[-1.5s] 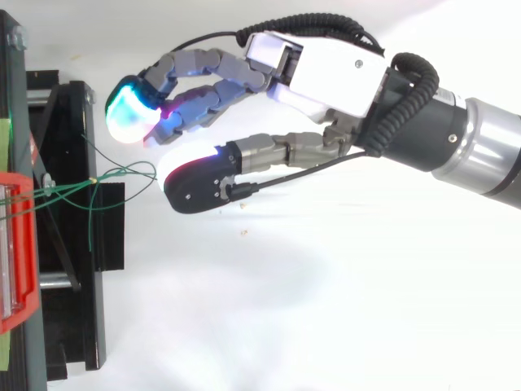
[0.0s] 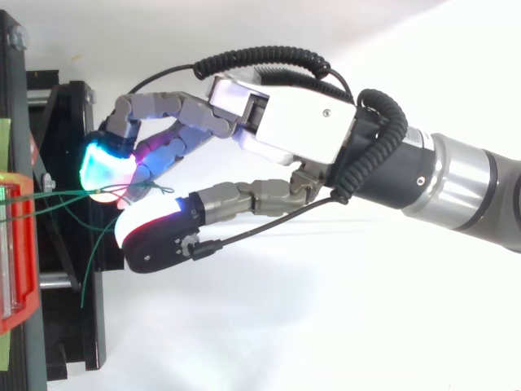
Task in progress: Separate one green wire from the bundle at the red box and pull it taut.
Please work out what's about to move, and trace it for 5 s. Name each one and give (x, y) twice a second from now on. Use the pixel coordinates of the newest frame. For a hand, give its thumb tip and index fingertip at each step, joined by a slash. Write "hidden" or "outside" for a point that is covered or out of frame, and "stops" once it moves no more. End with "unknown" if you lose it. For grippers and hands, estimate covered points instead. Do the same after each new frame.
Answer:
green wire bundle: (85, 204) (91, 220) (97, 235) (100, 237) (105, 238) (112, 229) (119, 222) (122, 221) (125, 219) (128, 217) (130, 217)
robot hand with glowing fingertips: (120, 231)/(103, 194) (112, 250)/(103, 219) (105, 269)/(104, 245) (106, 266)/(115, 257) (109, 267)/(125, 262) (108, 254)/(127, 249) (105, 239)/(126, 240) (105, 243)/(127, 237) (100, 231)/(133, 234) (114, 228)/(145, 231) (117, 231)/(147, 231)

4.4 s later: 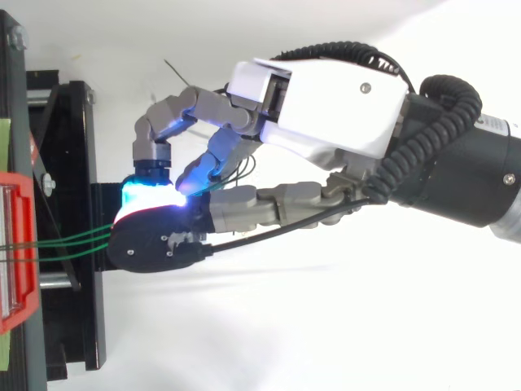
robot hand with glowing fingertips: (113, 227)/(144, 231) (117, 230)/(147, 231) (120, 233)/(150, 230) (124, 236)/(152, 230) (137, 247)/(156, 228) (125, 226)/(156, 227) (129, 234)/(156, 227) (131, 239)/(155, 226) (136, 246)/(156, 227) (136, 246)/(157, 227) (133, 237)/(158, 227)

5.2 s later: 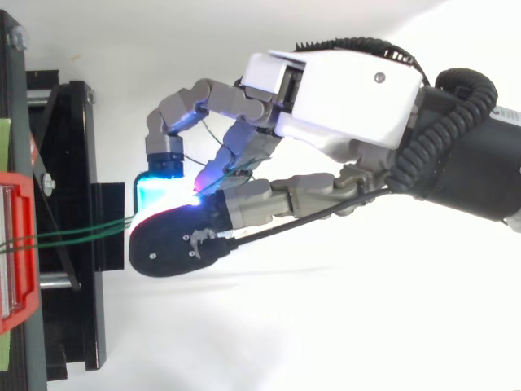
green wire bundle: (133, 215) (135, 213) (135, 212) (136, 211) (138, 210) (138, 216) (138, 221) (139, 226) (140, 231) stops
robot hand with glowing fingertips: (131, 233)/(159, 227) (133, 231)/(162, 226) (130, 222)/(164, 225) (130, 219)/(164, 225) (134, 227)/(165, 225) (131, 219)/(167, 225) (136, 226)/(169, 224) (141, 234)/(170, 223) (147, 241)/(172, 222) (145, 242)/(168, 225) (142, 243)/(163, 229)

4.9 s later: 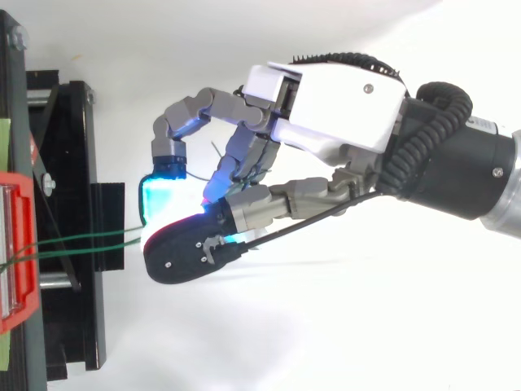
green wire bundle: (139, 231) (144, 232) (148, 234) (152, 236) (155, 243) (155, 245) (150, 247) (148, 248) (148, 250) stops
robot hand with glowing fingertips: (143, 242)/(164, 227) (136, 248)/(158, 236) (129, 255)/(151, 244) (138, 267)/(165, 252) (144, 282)/(163, 256) (149, 292)/(163, 257) (135, 272)/(165, 255) (139, 279)/(165, 253) (149, 287)/(165, 254) (154, 291)/(165, 255) (138, 274)/(164, 253)

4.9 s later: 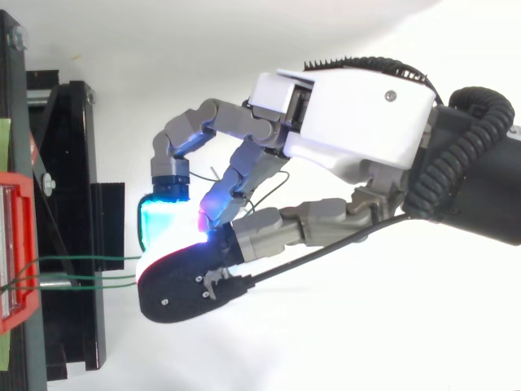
green wire bundle: (147, 253) (148, 251) (147, 250) (146, 250) (146, 249) (144, 249) (136, 247) (132, 244) (130, 239) stops
robot hand with glowing fingertips: (138, 276)/(164, 253) (137, 264)/(165, 252) (137, 264)/(164, 251) (138, 264)/(163, 250) (138, 264)/(162, 249) (138, 264)/(161, 249) (141, 262)/(162, 248) (142, 256)/(164, 245) (140, 248)/(164, 242) (152, 243)/(175, 239) (151, 244)/(174, 239)

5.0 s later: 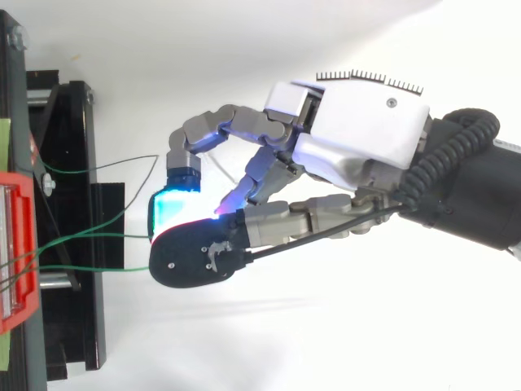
green wire bundle: (130, 236) (130, 238) (130, 238) (130, 239) (130, 236) (128, 233) (128, 231) (129, 231) (136, 228) (142, 226) (142, 226)
robot hand with glowing fingertips: (151, 244)/(174, 239) (150, 242)/(172, 238) (151, 239)/(174, 236) (153, 236)/(176, 235) (155, 235)/(178, 234) (155, 231)/(179, 231) (155, 233)/(179, 232) (155, 234)/(177, 233) (154, 237)/(176, 236) stops

